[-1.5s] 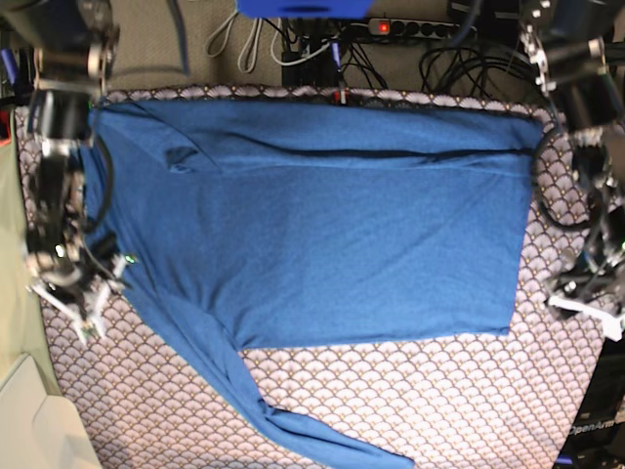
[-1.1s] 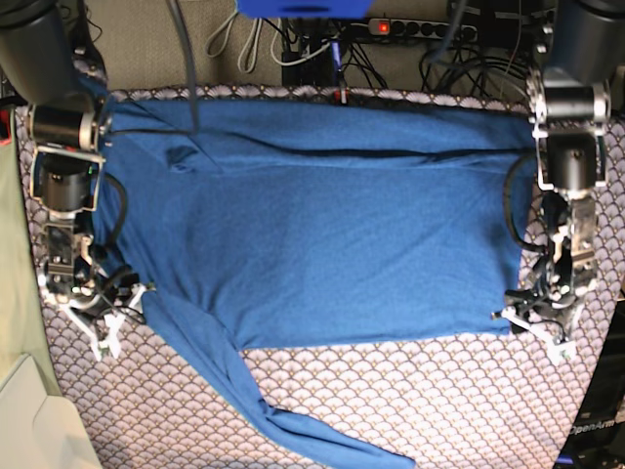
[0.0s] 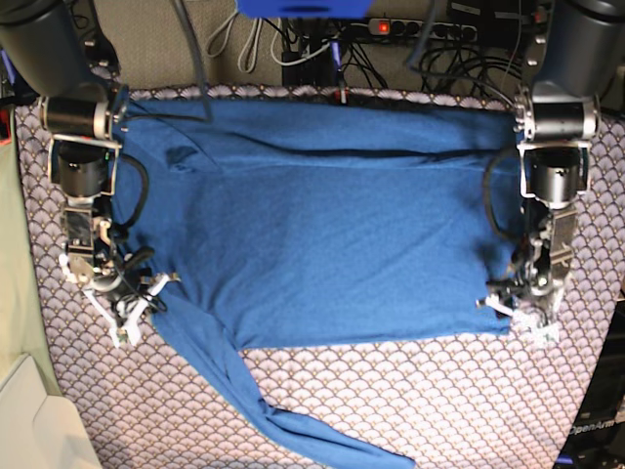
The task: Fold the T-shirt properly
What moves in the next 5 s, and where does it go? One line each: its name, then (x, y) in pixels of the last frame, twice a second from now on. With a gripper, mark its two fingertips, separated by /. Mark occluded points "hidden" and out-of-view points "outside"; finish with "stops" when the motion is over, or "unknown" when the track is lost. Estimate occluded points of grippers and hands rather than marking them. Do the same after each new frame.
blue long-sleeved T-shirt: (311, 237) (311, 237) (311, 236) (309, 233) (307, 225) (303, 212) (298, 201) (294, 194) stops
robot's left gripper: (523, 303)/(499, 311) (519, 302)/(495, 309) (499, 309)/(498, 309) (504, 316)/(503, 316) (505, 309)/(504, 309) (521, 290)/(520, 290) (528, 260)/(527, 260) (531, 221)/(530, 221) (552, 195)/(551, 195) (547, 176)/(546, 176) (544, 191)/(543, 191)
robot's right gripper: (155, 303)/(154, 304) (155, 303)/(153, 303) (151, 304)/(150, 305) (131, 308)/(129, 308) (131, 287)/(129, 288) (132, 245)/(130, 246) (121, 223)/(119, 224) (96, 197)/(94, 198) (106, 179)/(104, 180) stops

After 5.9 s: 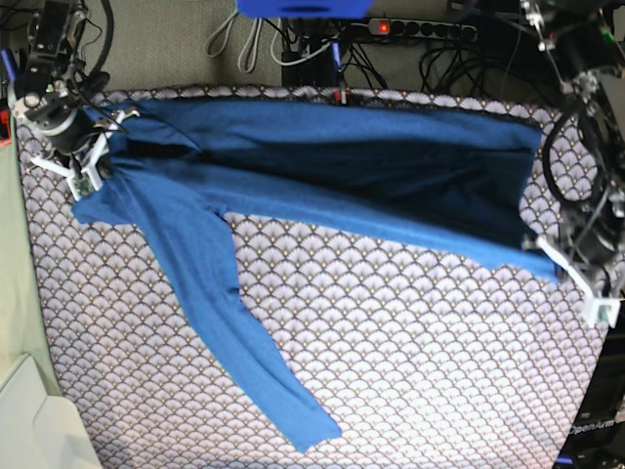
robot's left gripper: (559, 272)/(558, 272) (588, 255)/(586, 255) (586, 251)/(585, 251) (571, 214)/(570, 214) (526, 212)/(525, 212) (529, 238)/(528, 238) (519, 229)/(518, 229) (524, 225)/(498, 227) (553, 243)/(513, 245) (589, 213)/(553, 223) (598, 193)/(561, 202)
robot's right gripper: (110, 175)/(108, 175) (110, 180)/(108, 181) (110, 180)/(108, 181) (110, 180)/(108, 180) (111, 177)/(109, 178) (110, 182)/(108, 183) (107, 186)/(106, 187) (117, 182)/(93, 192) (96, 216)/(67, 226) (162, 295)/(135, 307) (208, 342)/(184, 348)

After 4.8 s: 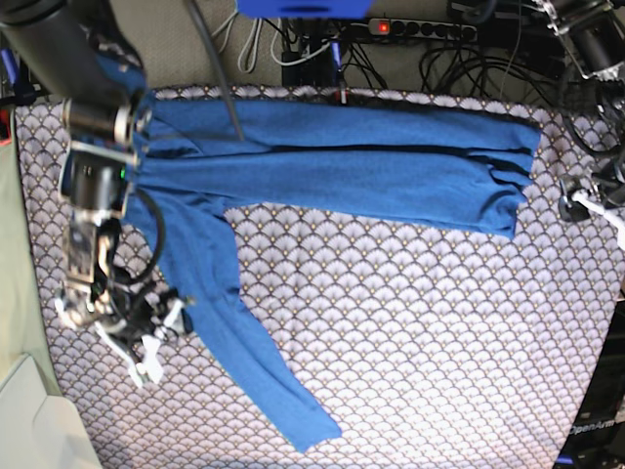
blue long-sleeved T-shirt: (291, 189) (291, 189) (291, 189) (291, 189) (291, 189) (293, 187) (297, 181) (303, 176) stops
robot's left gripper: (600, 206)/(563, 215) (599, 191)/(562, 199) (620, 177)/(583, 186) (618, 164)/(581, 173) (617, 164)/(580, 173) (617, 166)/(580, 174) (617, 167)/(580, 175) (617, 167)/(580, 176) (617, 167)/(580, 176) (618, 174)/(581, 183) (608, 186)/(570, 186)
robot's right gripper: (191, 329)/(166, 336) (208, 350)/(183, 353) (217, 318)/(192, 321) (200, 319)/(175, 318) (200, 312)/(189, 312) (207, 303)/(205, 303) (240, 284)/(238, 285) (325, 193)/(323, 194) (339, 147)/(337, 149) (339, 128)/(338, 130) (332, 148)/(330, 149)

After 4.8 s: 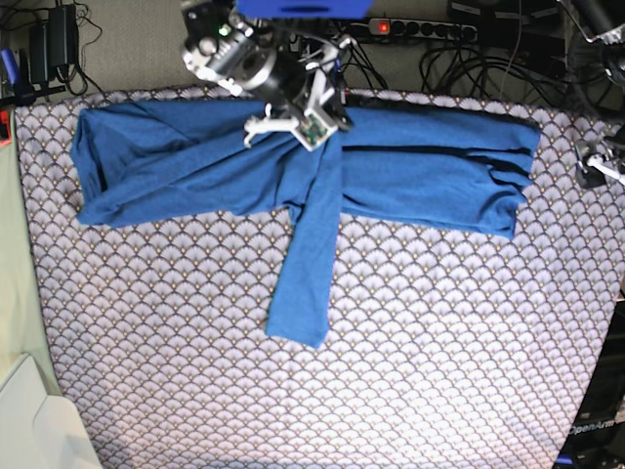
robot's left gripper: (616, 177)/(579, 185) (610, 187)/(572, 188) (583, 242)/(542, 238) (354, 345)/(310, 320) (320, 342)/(277, 327) (271, 329)/(230, 307) (289, 338)/(244, 324) (281, 310)/(239, 289) (289, 308)/(249, 288) (279, 303)/(277, 302) (328, 314)/(327, 313)
robot's right gripper: (349, 126)/(348, 128) (316, 235)/(301, 248) (259, 282)/(243, 291) (154, 255)/(135, 261) (130, 213)/(112, 217) (136, 209)/(118, 213) (136, 208)/(117, 212) (136, 209)/(118, 213) stops

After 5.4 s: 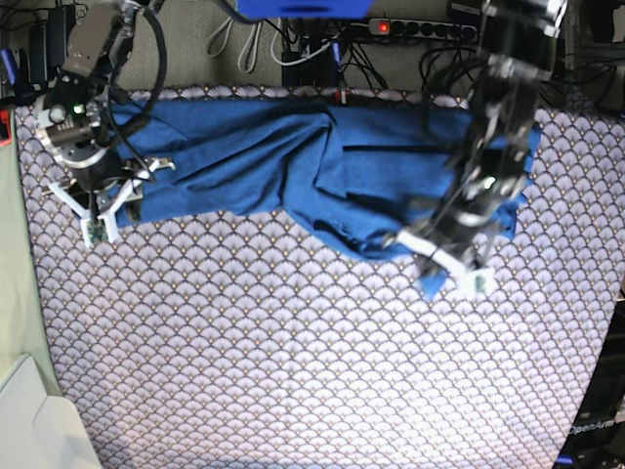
blue long-sleeved T-shirt: (308, 168) (305, 164) (303, 163) (303, 163) (303, 163) (303, 163) (303, 163) (303, 163) (303, 163) (303, 164) (296, 162)
robot's left gripper: (423, 274)/(421, 274) (509, 232)/(508, 233) (495, 189)/(494, 189) (516, 184)/(515, 184) (514, 183)/(512, 183) (525, 179)/(501, 180) (560, 179)/(532, 177) (540, 186)/(513, 181) (529, 185)/(503, 181) (504, 186)/(500, 186) (496, 195)/(493, 194)

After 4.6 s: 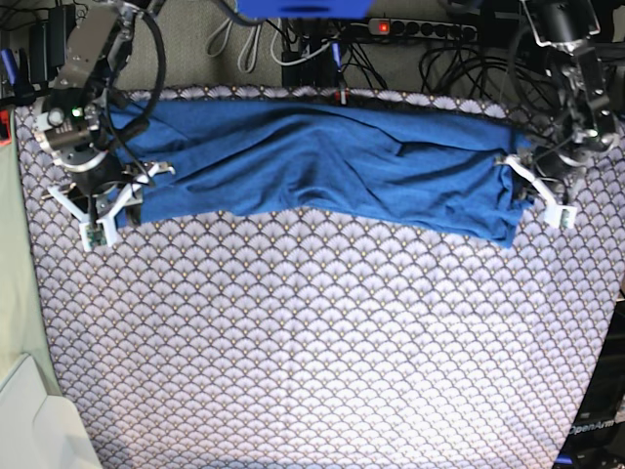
blue long-sleeved T-shirt: (303, 164) (295, 162) (285, 163) (267, 163) (252, 162) (242, 160) stops
robot's left gripper: (502, 187)/(499, 186) (499, 193)/(495, 192) (453, 204)/(449, 202) (374, 185)/(370, 183) (292, 176)/(288, 174) (253, 185)/(248, 183) (251, 166)/(245, 164) (265, 174)/(232, 161) (254, 131)/(253, 131) (262, 165)/(262, 164) (467, 214)/(467, 214)
robot's right gripper: (139, 222)/(120, 225) (138, 223)/(120, 227) (134, 225)/(115, 228) (113, 239)/(94, 243) (94, 250)/(75, 253) (88, 254)/(69, 258) (86, 252)/(67, 255) (86, 252)/(68, 255) (86, 247)/(68, 250) (87, 247)/(69, 250) (83, 226)/(63, 226)

